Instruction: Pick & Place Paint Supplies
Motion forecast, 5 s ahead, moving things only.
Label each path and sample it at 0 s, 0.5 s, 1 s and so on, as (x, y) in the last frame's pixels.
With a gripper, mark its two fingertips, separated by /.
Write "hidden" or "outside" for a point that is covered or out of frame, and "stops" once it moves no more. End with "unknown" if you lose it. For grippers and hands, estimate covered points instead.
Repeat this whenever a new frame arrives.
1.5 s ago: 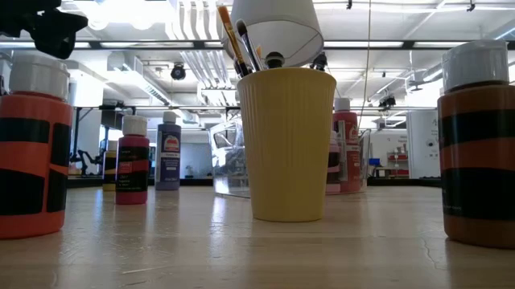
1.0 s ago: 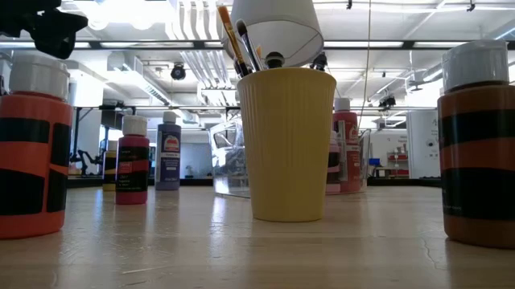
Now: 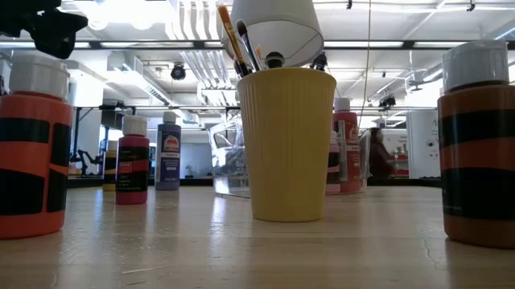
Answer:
large pale yellow paint bottle: hidden hidden (488, 53) (438, 55) (369, 57) (313, 54) (298, 73) (291, 90) hidden hidden hidden
robot's right gripper: outside outside outside (460, 0)/(465, 8) (374, 7)/(378, 16) (327, 11)/(331, 19) (307, 23)/(313, 30) (292, 58)/(297, 64) (298, 84)/(303, 88) (297, 98)/(303, 101) (306, 113)/(311, 115)

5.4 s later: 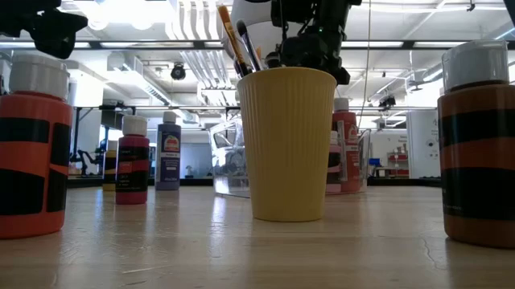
robot's left gripper: (84, 25)/(59, 7) (85, 25)/(59, 8) (85, 25)/(59, 7) (85, 25)/(59, 7) (85, 25)/(59, 7) (85, 25)/(59, 7) (85, 25)/(59, 7) (85, 25)/(59, 7) (86, 14)/outside outside (103, 15)/outside
robot's right gripper: (307, 113)/(312, 115) (304, 113)/(314, 116) (306, 95)/(315, 99) (310, 63)/(318, 69) outside/(335, 8) outside outside (429, 57)/(429, 57) outside outside (432, 28)/(432, 28)

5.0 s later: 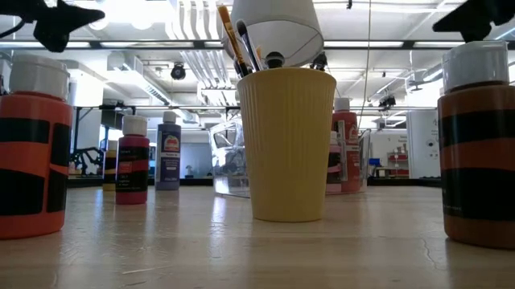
robot's left gripper: (103, 15)/outside (103, 12)/outside (107, 6)/outside outside outside (190, 27)/(195, 26) (178, 60)/(185, 58) (173, 84)/(182, 82) (170, 106)/(179, 106) (166, 116)/(175, 117) (168, 120)/(178, 121)
robot's right gripper: (432, 28)/(432, 28) (449, 14)/(449, 15) stops

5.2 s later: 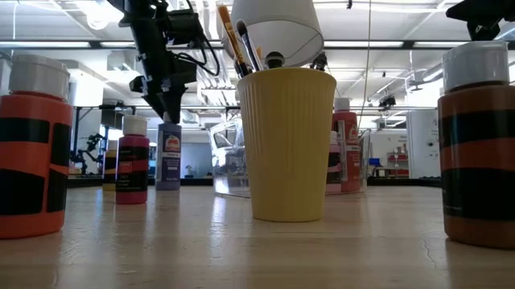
purple paint bottle: (168, 153) (166, 152) (168, 143) (184, 115) (205, 95) (224, 103) (243, 111) (249, 116) (246, 118) (250, 136) (257, 145)
robot's left gripper: (168, 120)/(176, 121) (168, 121)/(174, 122) (169, 110)/(174, 110) (175, 86)/(180, 82) (204, 39)/(206, 30) (233, 60)/(234, 51) (249, 83)/(251, 76) (242, 92)/(245, 87) (245, 87)/(247, 82) (245, 101)/(247, 97) (251, 106)/(254, 104)

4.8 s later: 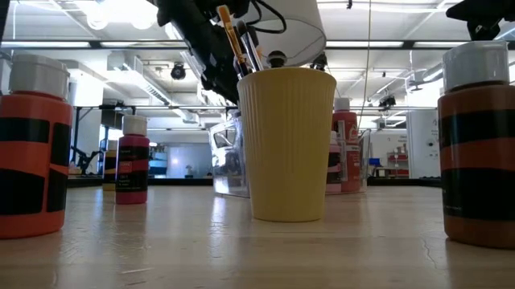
robot's left gripper: (249, 107)/(252, 105) (256, 114)/(260, 113) (259, 112)/(264, 111) (262, 110)/(267, 109) (267, 116)/(273, 115) (265, 111)/(271, 111) (264, 111)/(272, 110) (258, 107)/(265, 106) (250, 100)/(257, 98) (231, 99)/(236, 97) (194, 76)/(197, 71)

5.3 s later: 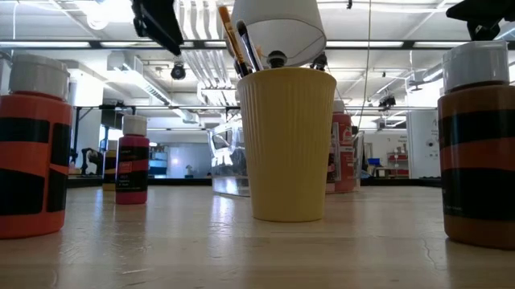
robot's left gripper: (178, 51)/(181, 42) (148, 30)/(147, 17) (131, 67)/(137, 66) (123, 91)/(133, 93) (115, 118)/(125, 122) (115, 136)/(126, 139) (114, 137)/(125, 140) (111, 147)/(122, 150) (114, 147)/(125, 150) stops

